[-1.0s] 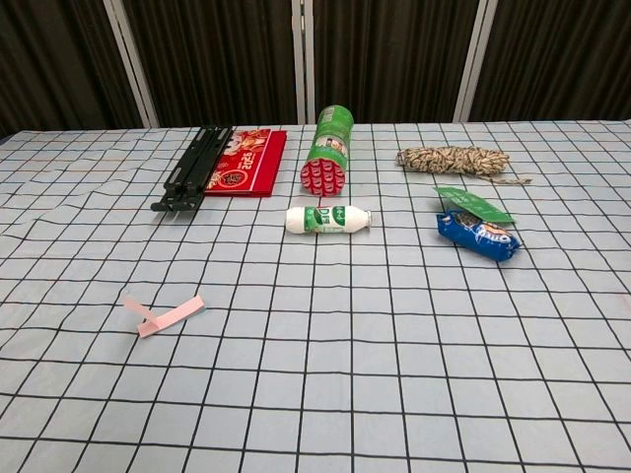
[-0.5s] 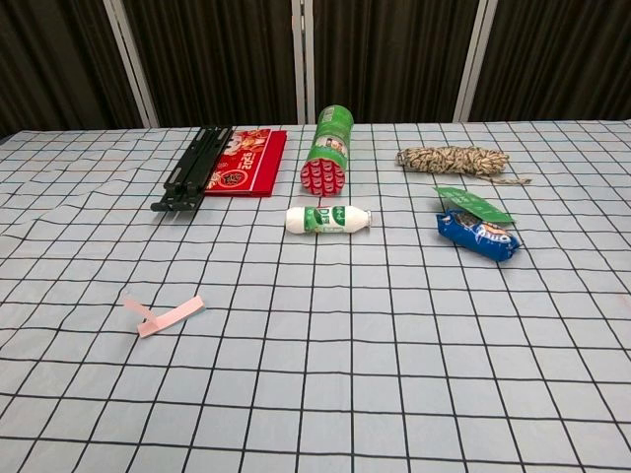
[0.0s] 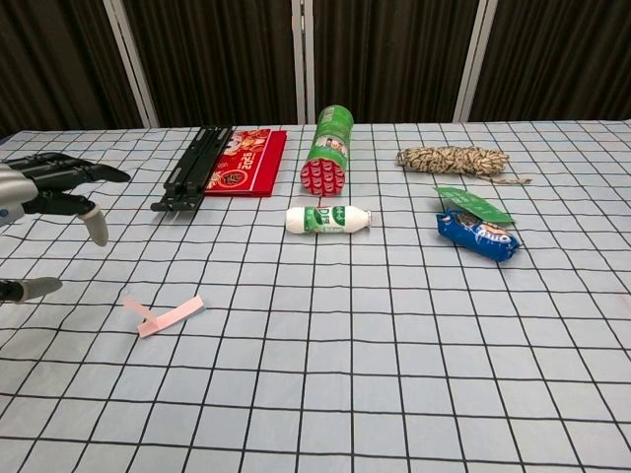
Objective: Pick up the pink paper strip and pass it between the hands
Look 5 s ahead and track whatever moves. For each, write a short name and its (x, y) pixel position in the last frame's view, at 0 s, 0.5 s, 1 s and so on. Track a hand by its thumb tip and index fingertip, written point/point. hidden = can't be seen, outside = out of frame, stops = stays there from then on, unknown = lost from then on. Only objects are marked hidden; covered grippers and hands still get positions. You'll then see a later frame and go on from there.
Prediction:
pink paper strip: (164, 316) (164, 316) (164, 316) (164, 316) (163, 305) (225, 188) (315, 112) (395, 103) (431, 97) (447, 88) (453, 90)
light blue paper strip: (173, 318) (173, 318) (173, 318) (173, 318) (170, 312) (232, 218) (322, 154) (393, 150) (428, 146) (451, 136) (451, 139)
left robot hand: (61, 284)/(103, 245) (100, 311)/(132, 291) (132, 315)/(155, 302) (138, 311)/(142, 309) (145, 289)/(148, 289) (218, 175)/(221, 174) (313, 100)/(317, 99) (396, 95)/(400, 93) (433, 91)/(436, 88) (450, 83)/(453, 80) (457, 84)/(460, 80)
right robot hand: outside outside outside outside outside (615, 224)/(577, 125) (543, 214)/(515, 137) (478, 194)/(467, 142) (456, 179)/(456, 141) (453, 165)/(459, 138) (453, 160)/(462, 142)

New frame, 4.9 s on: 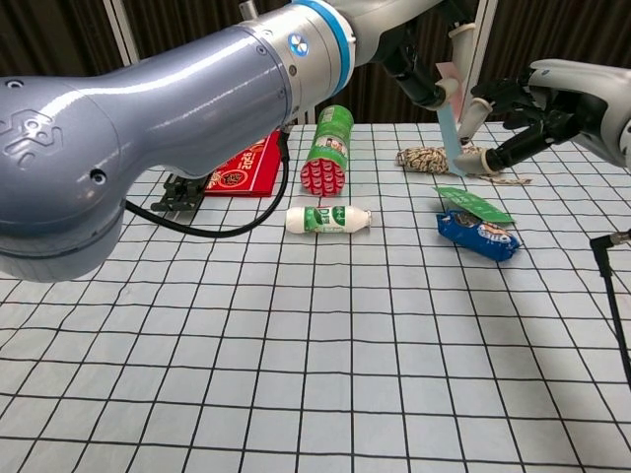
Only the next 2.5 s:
pink paper strip: (453, 91) (453, 88) (456, 83) (446, 52) (363, 57) (248, 185)
light blue paper strip: (451, 140) (452, 135) (454, 136) (475, 171) (488, 219) (474, 292)
left robot hand: (457, 85)/(460, 81) (456, 81)/(459, 78) (461, 82)/(464, 78) (448, 43)/(451, 38) (349, 28)/(360, 0) (199, 129)/(242, 0)
right robot hand: (454, 161)/(461, 142) (451, 158)/(463, 143) (453, 158)/(466, 146) (476, 188)/(487, 179) (506, 221)/(510, 190) (556, 236)/(533, 120)

